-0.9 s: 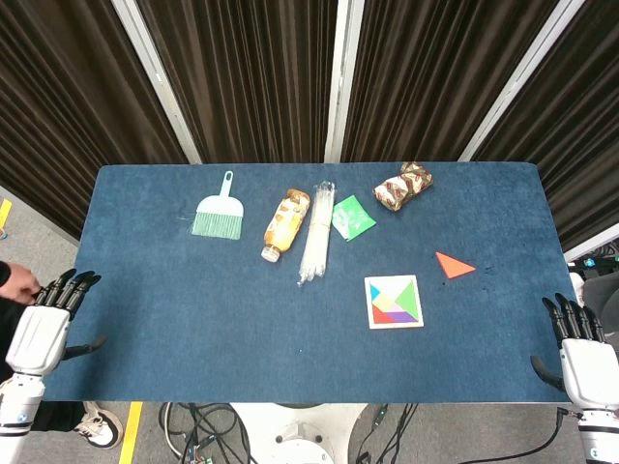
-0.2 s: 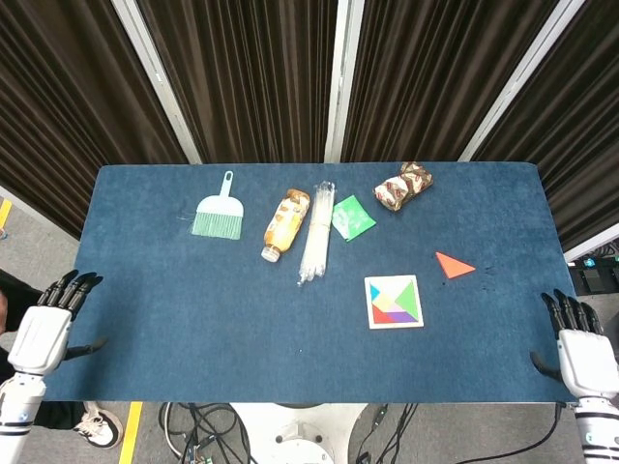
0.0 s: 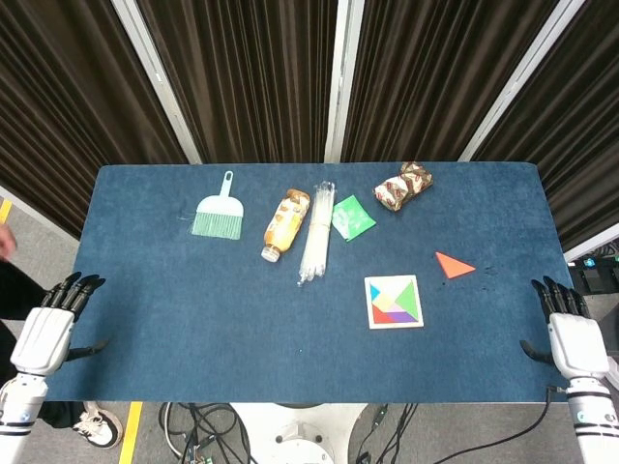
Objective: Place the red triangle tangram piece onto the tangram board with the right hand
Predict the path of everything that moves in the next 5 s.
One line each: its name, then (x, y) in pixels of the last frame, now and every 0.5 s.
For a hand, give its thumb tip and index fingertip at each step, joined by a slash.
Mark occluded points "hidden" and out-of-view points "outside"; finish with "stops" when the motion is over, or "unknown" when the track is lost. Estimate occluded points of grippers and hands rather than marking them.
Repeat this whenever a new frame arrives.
red triangle tangram piece: (454, 266) (454, 266) (454, 266) (454, 266) (454, 266) (454, 266) (454, 266) (452, 267) (447, 263) (429, 266) (397, 289)
right robot hand: (521, 341)/(532, 280) (496, 315)/(509, 256) (470, 296)/(483, 243) (453, 287)/(462, 248) (444, 282)/(452, 251) (445, 282)/(452, 253) (448, 282)/(453, 255) (448, 281)/(453, 257) (444, 278)/(448, 253) (431, 280)/(429, 255) (404, 302)/(396, 278)
bystander's hand: (15, 246)/(8, 257) outside (18, 303)/(14, 318) outside outside outside (13, 286)/(12, 298) outside outside (8, 317)/(3, 332) (6, 253)/(2, 264)

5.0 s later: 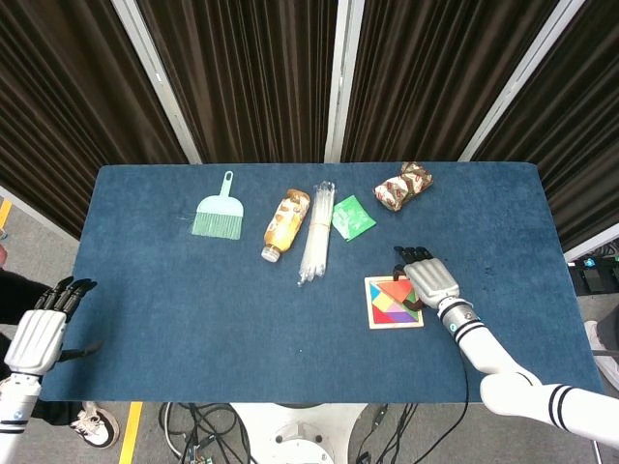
right robot hand: (404, 302)/(396, 278) (400, 302)/(391, 280) (399, 302)/(390, 281) (399, 300)/(389, 277) (400, 297)/(385, 265) (402, 290)/(391, 273) (405, 287)/(397, 277) (407, 286)/(399, 278) (397, 294)/(389, 287) (392, 302)/(383, 294) (397, 296)/(389, 288)
bystander's hand: (6, 253)/(2, 264) (9, 314)/(12, 329) outside outside outside (8, 301)/(5, 317) outside outside outside (16, 276)/(14, 287) outside

